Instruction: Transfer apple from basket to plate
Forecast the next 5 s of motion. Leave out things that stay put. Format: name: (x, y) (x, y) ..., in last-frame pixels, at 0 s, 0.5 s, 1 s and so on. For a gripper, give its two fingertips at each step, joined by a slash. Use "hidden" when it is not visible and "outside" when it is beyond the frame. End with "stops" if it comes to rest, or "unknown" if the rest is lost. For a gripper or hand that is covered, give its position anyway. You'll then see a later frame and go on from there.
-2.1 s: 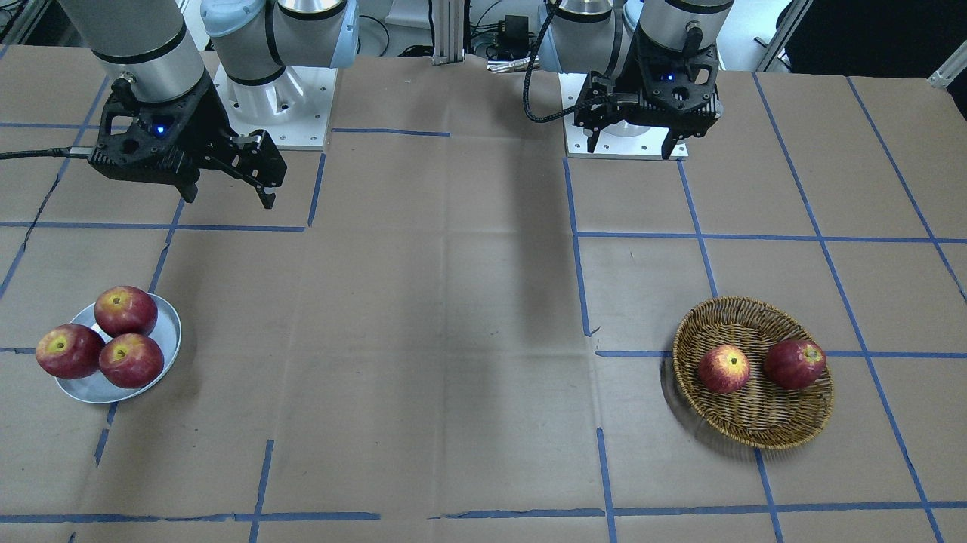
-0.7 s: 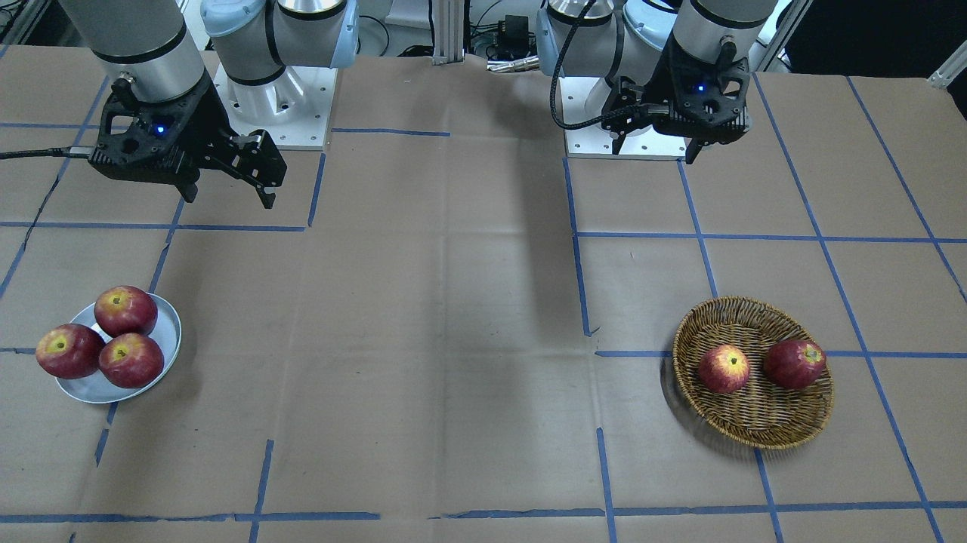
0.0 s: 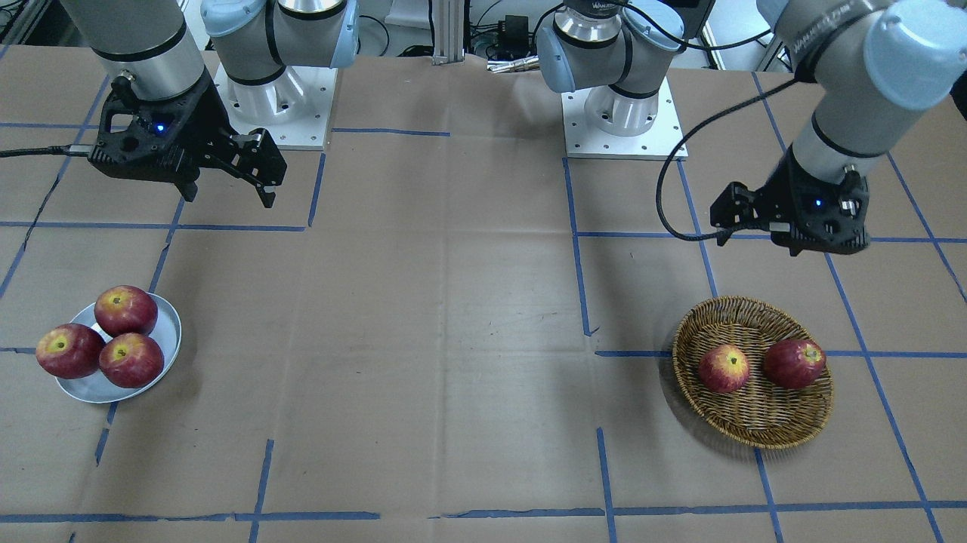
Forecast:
red-yellow apple: (724, 368) (724, 368) (724, 368) (724, 368) (724, 370) (724, 371) (724, 373) (635, 351) (531, 326) hidden hidden
robot's left gripper: (785, 251)/(720, 241) (781, 323)/(721, 318) (768, 342)/(713, 340) (759, 367)/(706, 365) (752, 374)/(703, 373) (742, 374)/(701, 373) (728, 374)/(695, 374) (661, 354)/(627, 357) (538, 330)/(503, 335) (468, 337)/(434, 341) (456, 346)/(422, 350)

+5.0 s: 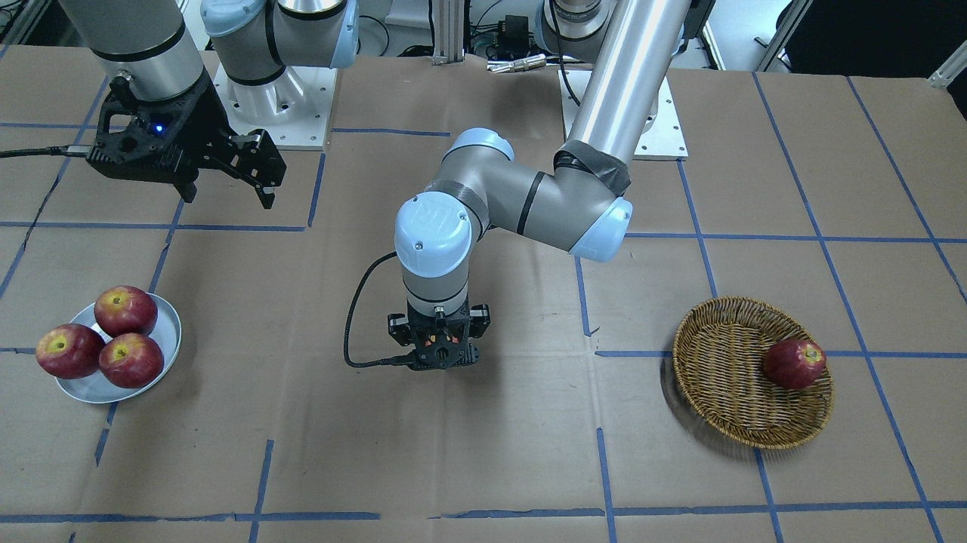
red-yellow apple: hidden (440, 350) (440, 350) (440, 350) (440, 350) (440, 350) (440, 350) (440, 350) (440, 350) (440, 350) (399, 342)
robot's left gripper: (456, 346)/(422, 349) (457, 348)/(420, 352) (468, 340)/(412, 345) (517, 279)/(451, 281) (603, 188)/(531, 181) (650, 152)/(576, 143) (667, 160)/(595, 147) stops
robot's right gripper: (267, 203)/(195, 197) (267, 203)/(195, 197) (267, 203)/(195, 197) (269, 203)/(198, 198) (279, 211)/(207, 206) (339, 242)/(271, 237) (423, 293)/(360, 287) (455, 334)/(397, 329) (461, 347)/(406, 343) (464, 348)/(413, 345) (454, 353)/(420, 351)

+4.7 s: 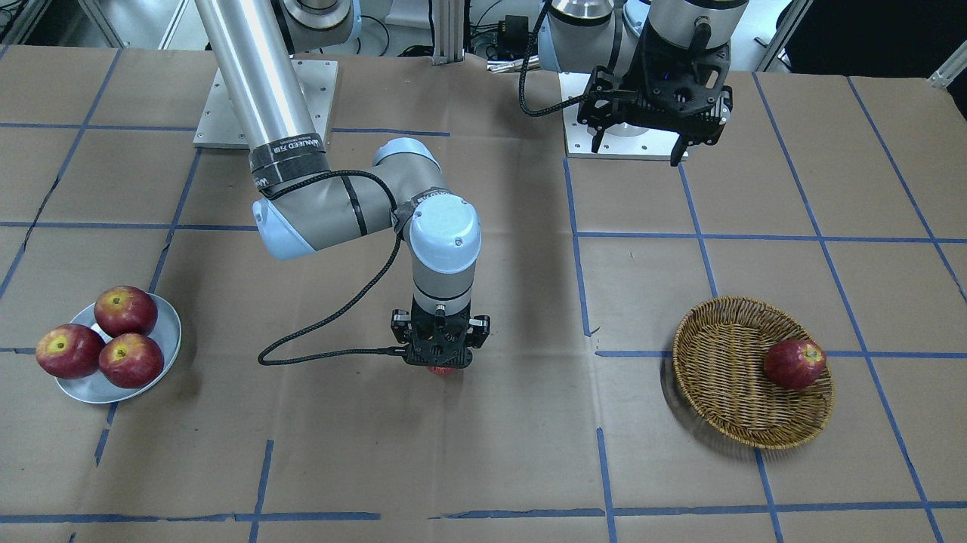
red-yellow apple: (440, 350) (375, 337) (310, 324) (279, 318) (125, 307) (56, 306) (70, 314) (83, 322) stops
robot's left gripper: (669, 162)/(597, 149) (672, 161)/(600, 149) (672, 162)/(600, 150) (681, 164)/(608, 153) stops
robot's right gripper: (461, 349)/(416, 346) (448, 355)/(414, 352) (361, 330)/(322, 325) (212, 301)/(169, 299) (87, 294)/(43, 295) (89, 314)/(49, 317) (105, 322)/(66, 325) (114, 323)/(59, 326) (94, 320)/(24, 324) (132, 267)/(54, 269) (237, 223)/(162, 220)

